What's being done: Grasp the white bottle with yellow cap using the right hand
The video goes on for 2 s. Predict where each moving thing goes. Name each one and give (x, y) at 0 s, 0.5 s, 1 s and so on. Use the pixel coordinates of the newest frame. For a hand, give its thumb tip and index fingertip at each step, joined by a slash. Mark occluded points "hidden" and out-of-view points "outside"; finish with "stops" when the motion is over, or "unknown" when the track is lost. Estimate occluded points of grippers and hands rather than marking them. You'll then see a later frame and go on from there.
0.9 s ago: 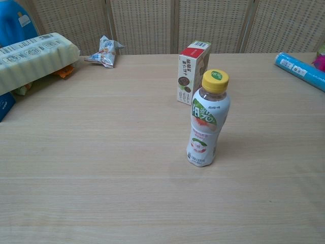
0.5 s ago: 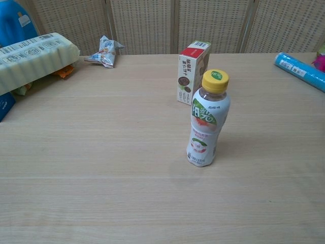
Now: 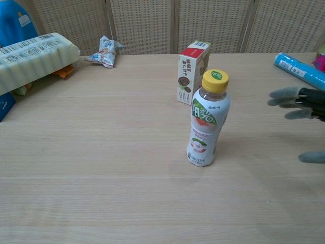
robot hand: (299, 158)/(270, 95) (244, 151)/(223, 100) (212, 144)/(201, 95) (191, 138)/(190, 99) (189, 134)/(193, 110)

